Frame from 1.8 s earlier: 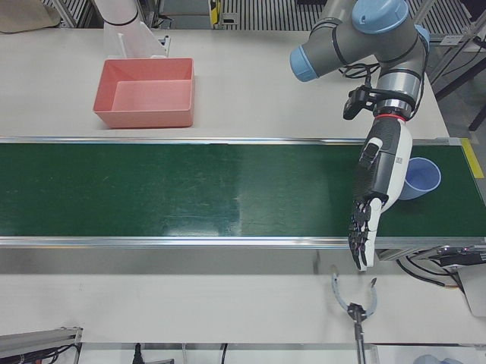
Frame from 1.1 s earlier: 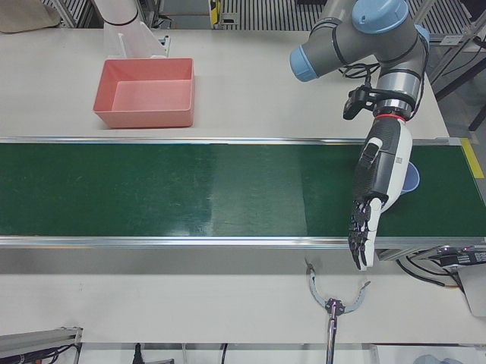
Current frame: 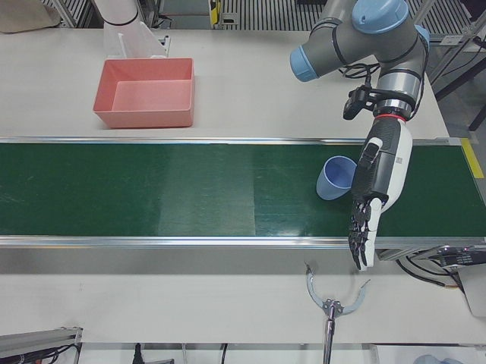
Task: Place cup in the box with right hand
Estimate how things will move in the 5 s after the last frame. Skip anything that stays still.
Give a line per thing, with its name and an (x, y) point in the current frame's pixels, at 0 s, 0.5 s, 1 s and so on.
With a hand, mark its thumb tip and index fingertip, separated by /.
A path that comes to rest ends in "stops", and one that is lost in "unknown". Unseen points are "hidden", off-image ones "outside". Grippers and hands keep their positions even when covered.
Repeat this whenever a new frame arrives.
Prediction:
blue plastic cup: (337, 178) (311, 177) (286, 177) (261, 177) (237, 176) (213, 176) (188, 176) (164, 176) (141, 176) (117, 176) (93, 176)

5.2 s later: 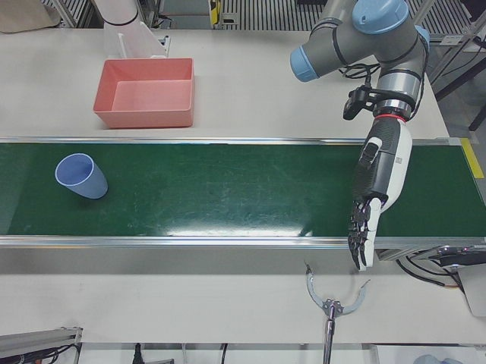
blue plastic cup: (81, 176) (59, 176) (36, 175) (14, 175) hidden hidden hidden hidden hidden hidden hidden

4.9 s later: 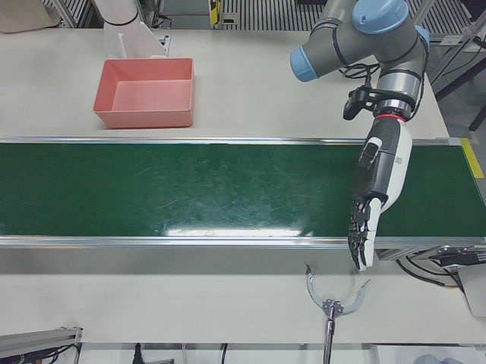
blue plastic cup: hidden hidden hidden hidden (58, 51) (74, 60) (104, 78) (134, 96) (144, 88) (155, 80) (155, 80)
left robot hand: outside outside outside outside (65, 22)/(68, 58) (71, 28)/(78, 62) (84, 39)/(98, 72) (96, 51)/(118, 82) outside outside outside

